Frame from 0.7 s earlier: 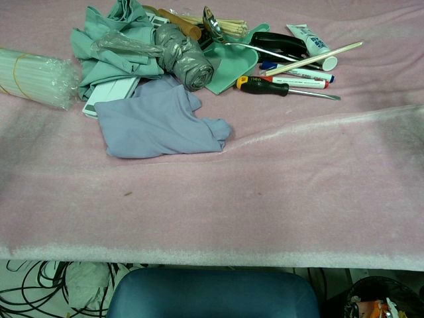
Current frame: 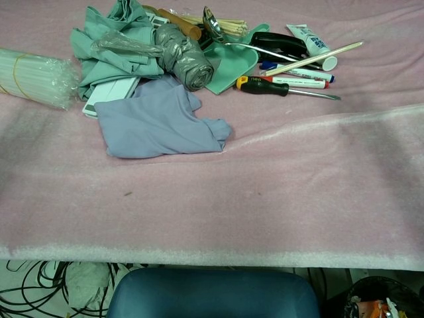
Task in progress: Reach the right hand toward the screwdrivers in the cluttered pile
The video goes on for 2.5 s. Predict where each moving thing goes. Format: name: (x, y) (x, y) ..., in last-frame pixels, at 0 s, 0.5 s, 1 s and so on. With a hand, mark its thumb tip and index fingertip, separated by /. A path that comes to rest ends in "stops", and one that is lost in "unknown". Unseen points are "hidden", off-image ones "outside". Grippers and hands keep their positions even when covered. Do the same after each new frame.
black and yellow screwdriver: (282, 89) (282, 89) (282, 89) (282, 89) (283, 88) (270, 67)
red-capped white marker: (294, 81) (294, 81) (294, 81) (294, 81) (289, 79) (289, 97)
wrapped wooden chopsticks: (312, 59) (312, 59) (312, 59) (312, 59) (314, 57) (319, 69)
right robot hand: outside (320, 75)/(310, 22) (276, 85)/(271, 58) (274, 96)/(270, 73) (276, 96)/(273, 82) (264, 76)/(262, 67)

